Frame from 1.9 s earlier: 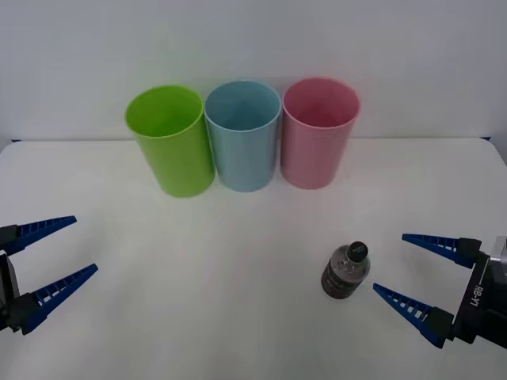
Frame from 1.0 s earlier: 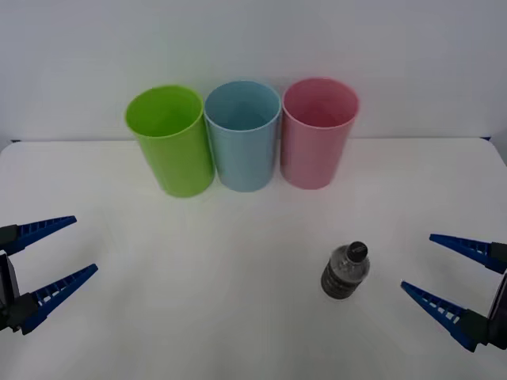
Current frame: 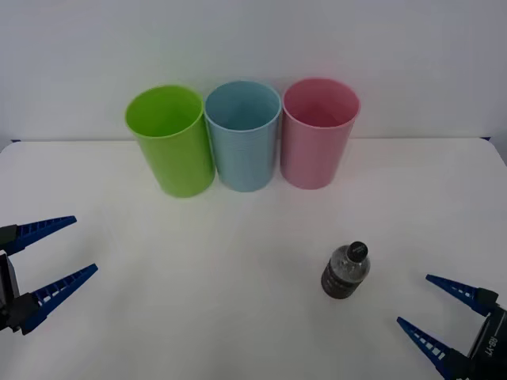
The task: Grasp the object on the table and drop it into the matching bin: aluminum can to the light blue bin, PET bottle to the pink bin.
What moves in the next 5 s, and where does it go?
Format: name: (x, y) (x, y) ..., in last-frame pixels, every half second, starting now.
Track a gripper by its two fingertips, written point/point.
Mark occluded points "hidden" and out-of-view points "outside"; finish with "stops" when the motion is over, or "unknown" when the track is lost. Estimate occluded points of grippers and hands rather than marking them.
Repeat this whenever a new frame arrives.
PET bottle with black cap: (345, 272) (345, 272) (345, 272) (345, 272) (345, 272) (345, 272) (345, 272) (348, 270) (352, 267) (358, 240) (370, 179)
robot's right gripper: (401, 318)/(428, 279) (370, 317)/(398, 281) (339, 300)/(369, 268) (320, 288)/(351, 258) (310, 280)/(342, 251) (311, 277)/(344, 248) (314, 275)/(346, 247) (326, 264)/(338, 254) (329, 263)/(339, 254) (337, 235)/(347, 224) (335, 175)/(348, 163)

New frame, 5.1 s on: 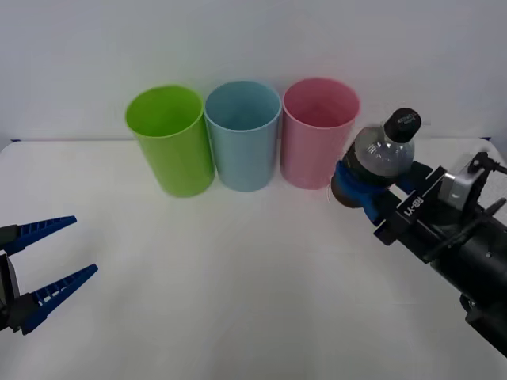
PET bottle with black cap: (373, 161) (381, 100) (370, 63) (352, 57) (334, 51) (327, 51) (327, 90) (325, 132) (323, 143) stops
robot's right gripper: (341, 156)/(356, 144) (354, 95)/(369, 86) (341, 53)/(356, 46) (323, 44)/(337, 39) (307, 44)/(320, 40) (307, 50)/(320, 46) (301, 55)/(328, 46) (295, 58)/(339, 44) (296, 42)/(339, 29) (335, 89)/(373, 64) (380, 206)/(409, 170)

